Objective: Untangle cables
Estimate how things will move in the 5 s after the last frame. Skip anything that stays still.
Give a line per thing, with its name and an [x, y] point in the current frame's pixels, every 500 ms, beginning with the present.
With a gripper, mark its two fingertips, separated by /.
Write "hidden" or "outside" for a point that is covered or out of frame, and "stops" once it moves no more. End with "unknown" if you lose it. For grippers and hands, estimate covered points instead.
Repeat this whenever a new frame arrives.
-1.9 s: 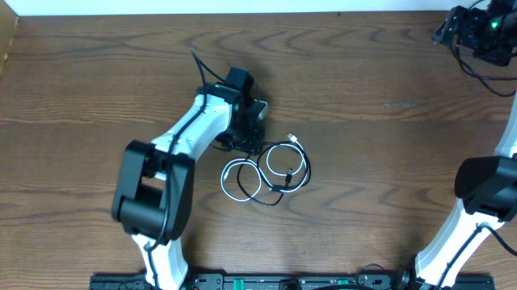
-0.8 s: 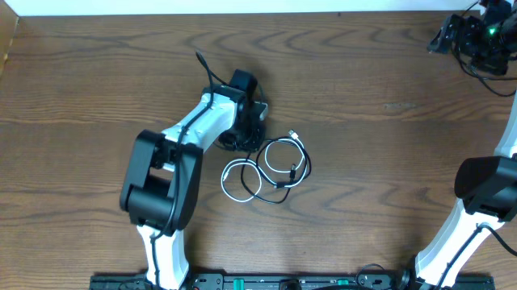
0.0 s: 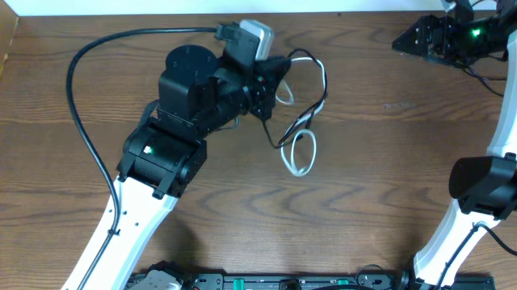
white cable: [302, 121] [288, 100] [279, 99] [262, 102] [227, 92] [223, 93] [304, 119] [294, 131] [287, 137] [280, 142] [291, 134]
black cable: [297, 101] [287, 90] [281, 87] [265, 91] [230, 96] [222, 107] [280, 138] [276, 150] [267, 149] [259, 148] [253, 126]
robot's left gripper: [287, 58]/[289, 59] [282, 46]/[284, 47] [280, 45]/[282, 45] [270, 37]/[272, 37] [185, 20]/[187, 20] [226, 33]/[227, 33] [270, 81]/[271, 82] [280, 90]/[281, 90] [265, 95]/[266, 95] [261, 93]/[262, 93] [247, 71]/[248, 72]
robot's right gripper: [394, 47]/[420, 56] [352, 60]/[374, 64] [296, 75]/[322, 78] [318, 84]/[331, 87] [373, 100]/[379, 102] [324, 86]/[343, 84] [304, 69]/[323, 54] [286, 84]/[306, 89] [288, 103]/[300, 106] [284, 122]/[294, 123] [318, 121]/[318, 121]

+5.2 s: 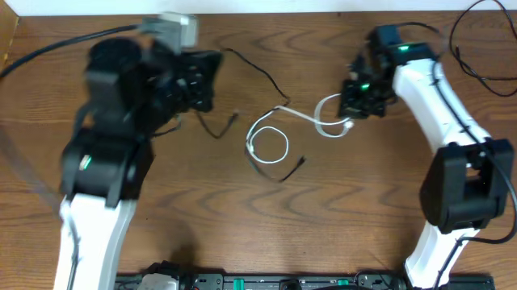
white cable: [297, 129] [367, 114] [424, 95] [419, 77] [415, 58] [431, 60] [477, 93] [515, 120] hidden [515, 136] hidden
black cable: [251, 115] [231, 95] [235, 93] [297, 123] [359, 152] [397, 170] stops
robot's left gripper: [210, 51]/[211, 52] [89, 53]/[91, 52] [54, 63]/[56, 61] [88, 62]/[90, 61] [226, 71]/[247, 75] [268, 97]/[292, 106] [270, 100]/[293, 109] [269, 103]/[293, 111] [269, 104]/[292, 112] [268, 105]/[291, 113] [249, 105]/[276, 113]
robot's right gripper: [344, 115]/[344, 115] [421, 98]/[421, 98] outside outside outside outside outside outside outside outside [436, 101]/[462, 122]

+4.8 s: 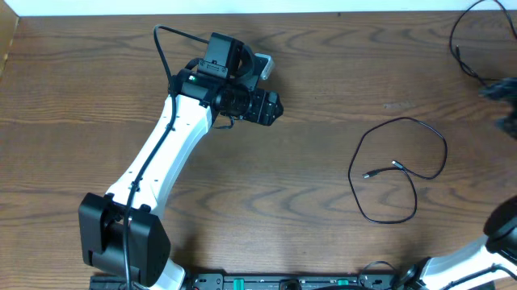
black cable: [397, 170] [397, 170] [397, 170] [397, 171] [397, 173] [394, 176] [391, 180] stops
robot's left gripper: [255, 103]/[281, 111] [241, 104]/[268, 112] [237, 103]/[265, 111] stops
robot's right gripper: [475, 92]/[492, 120] [392, 123]/[422, 136] [376, 152]/[405, 161] [385, 168]/[416, 175] [396, 170]/[412, 173] [399, 158]/[399, 158] [386, 152]/[386, 152] [380, 162]/[392, 165] [390, 152]/[408, 153] [388, 177]/[403, 174] [379, 180]/[391, 175]

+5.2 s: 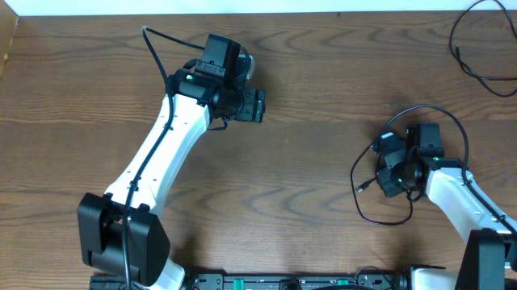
black cable: [389, 180] [382, 177] [375, 174] [371, 172] [379, 170] [383, 155] [413, 134] [445, 114] [479, 102] [480, 110] [476, 113]
robot's right gripper: [378, 179]/[389, 174] [376, 179]/[384, 175] [371, 182]/[380, 177] [376, 171]/[376, 171] [389, 161]/[389, 161] [419, 106]/[419, 106] outside outside outside outside [509, 59]/outside

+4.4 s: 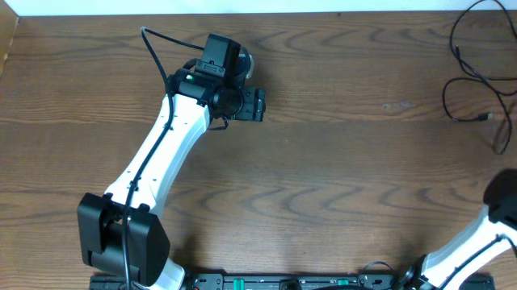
black cable: [481, 110] [477, 113] [473, 116] stops
robot's left gripper: [235, 105]/[264, 108] [235, 106]/[264, 109] [233, 83]/[268, 92] [226, 73]/[267, 84] stops
robot's right gripper: outside [514, 59]/outside [464, 49]/[509, 67] [462, 67]/outside [486, 109]/outside [469, 117]/outside [436, 130]/[500, 130] [410, 150]/[458, 155] [394, 158]/[438, 164] stops

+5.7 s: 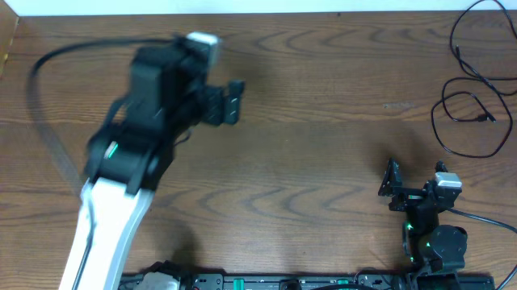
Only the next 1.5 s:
robot's left gripper: [192, 73]/[239, 86] [142, 124]/[190, 128] [144, 157]/[188, 158] [147, 163]/[189, 163]

